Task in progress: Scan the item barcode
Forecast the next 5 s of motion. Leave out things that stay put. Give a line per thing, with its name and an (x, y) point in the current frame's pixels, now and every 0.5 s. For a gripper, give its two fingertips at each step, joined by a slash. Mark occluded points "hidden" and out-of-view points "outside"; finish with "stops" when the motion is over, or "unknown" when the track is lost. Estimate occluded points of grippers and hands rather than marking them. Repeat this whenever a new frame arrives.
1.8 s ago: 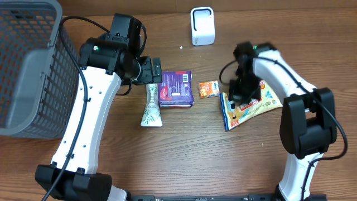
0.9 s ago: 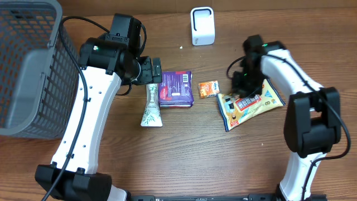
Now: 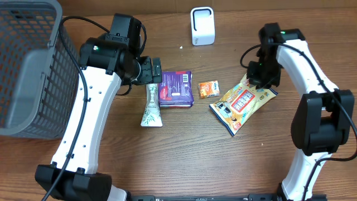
robot's right gripper: (250, 87)/(255, 88) (255, 93)/(258, 94) (252, 91)/(257, 92) (220, 102)/(226, 102) (219, 105)/(224, 106) (214, 90)/(221, 91) (207, 89)/(214, 90) (205, 93)/(210, 93) (223, 82)/(223, 82) (212, 88)/(213, 88) (216, 84)/(217, 84)

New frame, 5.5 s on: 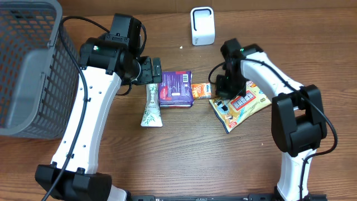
robot's left gripper: (126, 81)/(157, 76) (126, 81)/(157, 76) (126, 81)/(157, 76) (126, 81)/(157, 76) (126, 81)/(157, 76) (126, 81)/(157, 76) (126, 81)/(157, 76) (125, 76)/(156, 71) (142, 73)/(171, 67) (194, 104)/(216, 103) (188, 110)/(211, 106)
robot's right gripper: (221, 100)/(221, 100) (221, 104)/(221, 104) (251, 87)/(252, 88) (258, 97)/(258, 97) (253, 97)/(255, 97) (242, 106)/(242, 106) (246, 78)/(272, 84) (275, 67)/(301, 77) (284, 60)/(310, 71) (284, 60)/(310, 71) (281, 60)/(306, 72)

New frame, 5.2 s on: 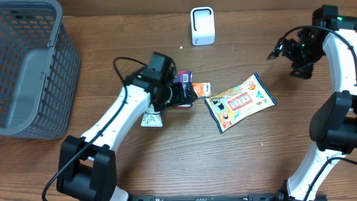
yellow snack bag: (240, 104) (240, 104) (240, 104) (233, 106) (226, 111) (229, 113) (228, 110) (217, 113) stops
robot's left gripper: (171, 105)/(195, 98) (175, 106)/(198, 99) (183, 113)/(206, 107) (186, 113)/(208, 107) (193, 118)/(213, 111) (202, 117)/(204, 116) (204, 116)/(204, 116) (191, 87)/(192, 87) (159, 83)/(171, 80) (125, 87)/(151, 74) (111, 91)/(136, 75)
robot's right gripper: (267, 59)/(288, 74) (262, 64)/(287, 75) (275, 82)/(277, 82) (265, 93)/(265, 93) (248, 104)/(248, 104) (251, 98)/(251, 98) (253, 99)/(253, 99) (264, 82)/(264, 82) (249, 80)/(252, 81) (195, 91)/(217, 90) (181, 113)/(207, 111)

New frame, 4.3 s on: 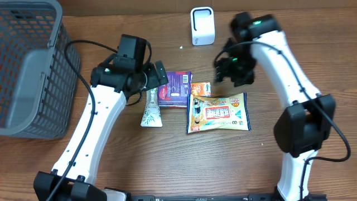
yellow snack bag: (218, 113) (218, 113) (218, 113) (220, 113) (225, 112) (218, 91) (277, 101) (292, 97) (253, 58) (286, 105) (259, 66)
robot's left gripper: (135, 86)/(161, 76) (114, 90)/(139, 75) (111, 91)/(136, 75) (111, 91)/(135, 76) (111, 92)/(135, 76) (111, 92)/(135, 76) (111, 92)/(135, 76) (111, 92)/(135, 76) (112, 93)/(136, 77) stops
robot's right gripper: (213, 85)/(233, 86) (182, 104)/(209, 102) (182, 115)/(208, 111) (195, 117)/(209, 114) (210, 113)/(210, 113) (222, 77)/(222, 77) (270, 79)/(270, 79) (287, 74)/(287, 74) (262, 49)/(262, 49) (274, 85)/(274, 85) (267, 41)/(267, 41)

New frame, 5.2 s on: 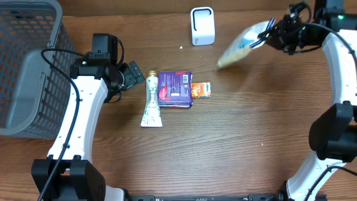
yellow snack bag: (244, 45) (257, 71) (266, 87) (266, 87) (264, 88) (253, 91) (242, 95) (233, 97) (232, 97) (231, 99) (231, 102)
robot's right gripper: (258, 38)/(258, 38) (270, 88)/(270, 88) (289, 76)/(311, 90) (271, 76)/(274, 78) (267, 93)/(271, 95) (236, 100)/(242, 102) (239, 97)/(239, 97) (241, 116)/(241, 116) (231, 99)/(233, 99) (237, 116)/(237, 116) (227, 77)/(232, 77)

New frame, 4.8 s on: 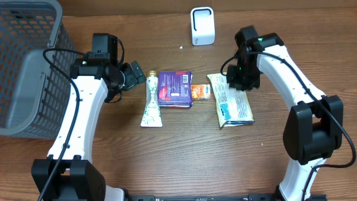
yellow snack bag: (230, 100) (231, 104) (231, 108) (231, 108) (230, 108) (227, 107) (226, 98) (229, 95) (229, 95) (220, 91) (218, 87)
small orange packet: (201, 92) (201, 92) (201, 92) (201, 92) (201, 92) (201, 92) (201, 92) (201, 91) (200, 90) (197, 83) (195, 79)
robot's right gripper: (230, 87)/(235, 88) (223, 96)/(228, 97) (224, 103)/(233, 105) (246, 79)/(272, 87) (233, 104)/(250, 112) (234, 114)/(239, 117) (237, 108)/(237, 108) (237, 94)/(251, 100) (227, 93)/(242, 104) (219, 95)/(226, 100) (222, 94)/(222, 94)

